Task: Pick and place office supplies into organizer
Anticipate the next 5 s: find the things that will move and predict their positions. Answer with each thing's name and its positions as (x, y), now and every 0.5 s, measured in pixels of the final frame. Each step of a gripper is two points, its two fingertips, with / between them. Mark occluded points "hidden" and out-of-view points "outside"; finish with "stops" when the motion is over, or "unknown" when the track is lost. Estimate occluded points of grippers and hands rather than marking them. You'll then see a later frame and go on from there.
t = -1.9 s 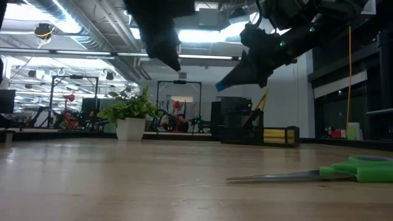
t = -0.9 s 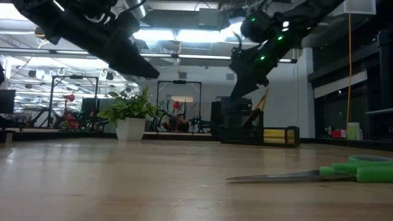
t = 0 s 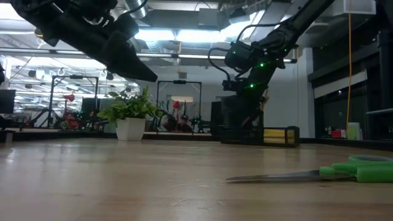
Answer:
green-handled scissors: (335, 172) (335, 172) (335, 172) (335, 172) (335, 172) (335, 172) (335, 172) (336, 171) (343, 170) (349, 168) (345, 158)
robot's right gripper: (234, 125)/(234, 125) (236, 127)/(238, 127) (233, 121)/(235, 120) (227, 94)/(227, 94) (257, 68)/(257, 68) (327, 86)/(327, 86) (362, 126)/(358, 126) (378, 148)/(370, 147) (388, 175)/(379, 173) (389, 181)/(380, 178) (379, 179)/(377, 178)

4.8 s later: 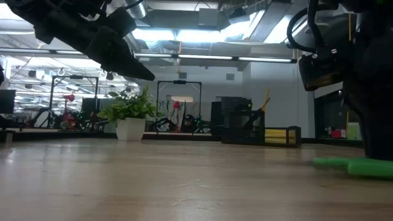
green-handled scissors: (353, 166) (333, 146) (309, 119) (280, 74) (268, 70) (256, 66) (252, 71) (251, 81) (250, 89) stops
robot's right gripper: (387, 180)/(384, 179) (371, 177)/(369, 176) (315, 113)/(315, 112) (278, 64)/(278, 63) (259, 47)/(259, 45) (256, 42)/(256, 41) (256, 45)/(255, 44) (249, 62)/(248, 61) (249, 70)/(249, 69) stops

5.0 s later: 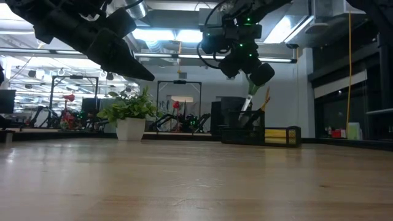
green-handled scissors: (252, 91) (252, 93) (252, 98) (252, 104) (252, 105) (254, 107) stops
robot's left gripper: (154, 79)/(153, 78) (154, 79)/(153, 78) (153, 79)/(153, 78) (153, 79)/(153, 79) (153, 79)/(153, 79) (153, 79)/(153, 79) (153, 79)/(153, 79) (154, 73)/(152, 73) (141, 52)/(141, 52) (131, 43)/(131, 43) (123, 40)/(123, 40)
robot's right gripper: (250, 72)/(249, 71) (251, 74)/(248, 70) (250, 81)/(246, 77) (247, 88)/(243, 84) (246, 93)/(242, 89) (250, 91)/(246, 87) (237, 62)/(236, 59) (233, 47)/(233, 47) (244, 67)/(244, 67) (247, 50)/(247, 50) (253, 44)/(253, 44)

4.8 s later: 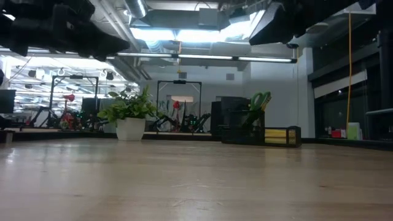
robot's left gripper: (130, 45)/(130, 45) (114, 41)/(114, 41) (111, 44)/(111, 44) (105, 47)/(105, 47) (103, 42)/(103, 42) (103, 43)/(103, 43) (105, 52)/(105, 52) (105, 56)/(105, 56) stops
robot's right gripper: (251, 42)/(250, 42) (252, 37)/(252, 38) (252, 45)/(252, 45) (253, 43)/(252, 44) (253, 41)/(253, 41) (253, 38)/(253, 39) (254, 42)/(254, 42) (267, 49)/(267, 49) (285, 48)/(284, 48) (293, 60)/(293, 60) (293, 58)/(293, 58)

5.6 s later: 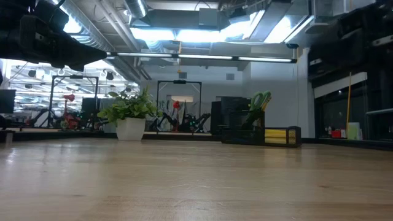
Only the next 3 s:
robot's right gripper: (312, 48)/(311, 48) (334, 24)/(332, 26) (333, 28)/(332, 29) stops

